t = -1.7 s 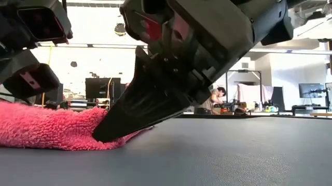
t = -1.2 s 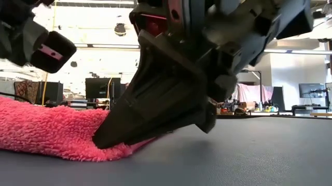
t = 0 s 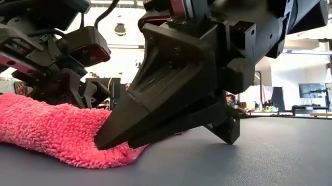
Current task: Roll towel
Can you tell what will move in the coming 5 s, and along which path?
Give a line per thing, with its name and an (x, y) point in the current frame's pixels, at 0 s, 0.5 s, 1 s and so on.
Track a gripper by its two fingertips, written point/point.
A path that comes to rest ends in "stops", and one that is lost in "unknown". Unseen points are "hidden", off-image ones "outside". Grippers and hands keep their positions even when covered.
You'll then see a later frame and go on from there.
pink towel: (62, 131) (72, 129) (78, 128) (78, 129) (77, 132) (77, 129) (77, 129) (84, 128) (92, 128) (101, 127) (104, 123)
left gripper: (39, 118)/(52, 115) (36, 112)/(70, 111) (20, 93)/(62, 88) (0, 84)/(34, 75) (0, 119)/(34, 119) (0, 124)/(54, 114) (10, 114)/(54, 115) (14, 118)/(46, 116) (17, 122)/(39, 118) (32, 123)/(44, 119) (36, 127)/(48, 120)
right gripper: (97, 145)/(130, 145) (123, 144)/(153, 145) (139, 144)/(167, 145) (138, 144)/(167, 145) (137, 144)/(167, 145) (137, 144)/(167, 145) (137, 144)/(167, 145) (167, 132)/(187, 135) (196, 121)/(208, 126) (193, 67)/(197, 73) (120, 57)/(126, 61)

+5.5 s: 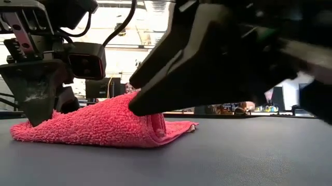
pink towel: (104, 123) (102, 124) (100, 125) (103, 126) (109, 127) (108, 127) (105, 128) (96, 130) (76, 132) (67, 133) (67, 134)
left gripper: (36, 127)/(48, 120) (43, 118)/(55, 114) (50, 110)/(63, 108) (62, 104)/(77, 104) (88, 105)/(94, 105) (89, 111)/(86, 110) (45, 119)/(55, 117) (14, 121)/(33, 120) (4, 116)/(24, 115) (0, 102)/(22, 99) (0, 90)/(5, 86)
right gripper: (131, 110)/(131, 83) (131, 121)/(133, 101) (131, 132)/(135, 118) (133, 140)/(140, 131) (136, 142)/(145, 135) (143, 141)/(154, 135) (159, 138)/(174, 135) (156, 135)/(174, 133) (122, 134)/(142, 131) (109, 134)/(130, 131) (108, 135)/(129, 132)

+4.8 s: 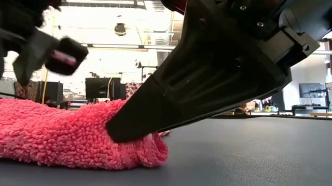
pink towel: (67, 134) (66, 134) (65, 133) (64, 132) (61, 128) (58, 124) (53, 125) (50, 122) (49, 122) stops
left gripper: (0, 90)/(23, 85) (0, 103)/(9, 97) (6, 112)/(22, 102) (8, 114)/(19, 101) (0, 116)/(0, 104) (0, 116)/(0, 108) (0, 122)/(0, 115) stops
right gripper: (109, 134)/(130, 131) (105, 132)/(126, 130) (103, 130)/(123, 128) (100, 128)/(121, 126) (94, 119)/(115, 119) (89, 111)/(110, 113) (91, 113)/(110, 113) (86, 110)/(103, 110) stops

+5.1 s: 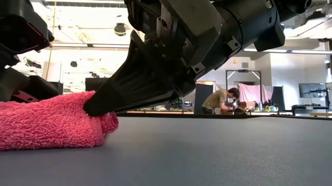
pink towel: (47, 123) (42, 112) (36, 109) (27, 122) (34, 120) (40, 118) (46, 119) (51, 122) (55, 122) (60, 122) (63, 122)
left gripper: (0, 124)/(0, 116) (0, 109)/(0, 103) (0, 103)/(0, 98) (0, 119)/(0, 114) (0, 121)/(0, 116) (0, 124)/(0, 118) (0, 123)/(2, 118) (8, 123)/(19, 118) (16, 124)/(28, 118) (22, 124)/(33, 119) (25, 121)/(40, 117)
right gripper: (86, 111)/(103, 111) (92, 82)/(104, 84) (86, 74)/(94, 76) (52, 109)/(59, 103) (46, 90)/(54, 82) (41, 71)/(49, 60) (47, 104)/(49, 81) (65, 126)/(68, 103) (67, 123)/(72, 103) (65, 115)/(71, 98) (71, 116)/(77, 103)

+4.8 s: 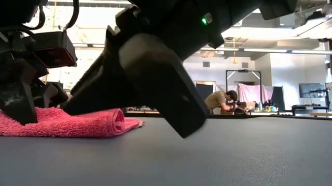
pink towel: (62, 122) (64, 120) (65, 119) (66, 119) (68, 119) (76, 120) (82, 121) (89, 123) (75, 125) (69, 127) (67, 125)
left gripper: (26, 125)/(36, 119) (24, 115)/(44, 113) (24, 99)/(52, 101) (23, 73)/(45, 78) (1, 114)/(15, 107) (9, 129)/(36, 114) (19, 130)/(39, 118) (23, 129)/(34, 119) (5, 129)/(18, 120) (1, 126)/(12, 120) (0, 123)/(10, 119)
right gripper: (64, 111)/(70, 96) (82, 124)/(88, 113) (95, 134)/(102, 127) (90, 134)/(101, 128) (90, 134)/(100, 128) (88, 134)/(99, 128) (86, 133)/(98, 129) (89, 135)/(104, 132) (94, 138)/(110, 136) (93, 138)/(112, 138) (126, 114)/(135, 117)

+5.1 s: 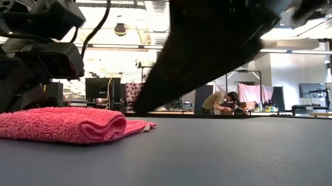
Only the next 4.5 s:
pink towel: (67, 125) (67, 124) (67, 123) (65, 124) (62, 126) (62, 125) (62, 124) (62, 124) (60, 126) (56, 127)
left gripper: (0, 123)/(10, 119) (2, 122)/(14, 118) (3, 121)/(16, 118) (1, 121)/(11, 117) (0, 117)/(5, 112) (0, 96)/(6, 89) (0, 98)/(23, 90) (0, 129)/(45, 114) (19, 139)/(41, 121) (15, 131)/(24, 121)
right gripper: (134, 108)/(141, 112) (86, 117)/(92, 96) (75, 137)/(84, 117) (70, 133)/(89, 125) (67, 135)/(97, 130) (68, 133)/(101, 130) (68, 132)/(104, 129) (68, 132)/(104, 129) (69, 133)/(105, 130) (87, 133)/(110, 134)

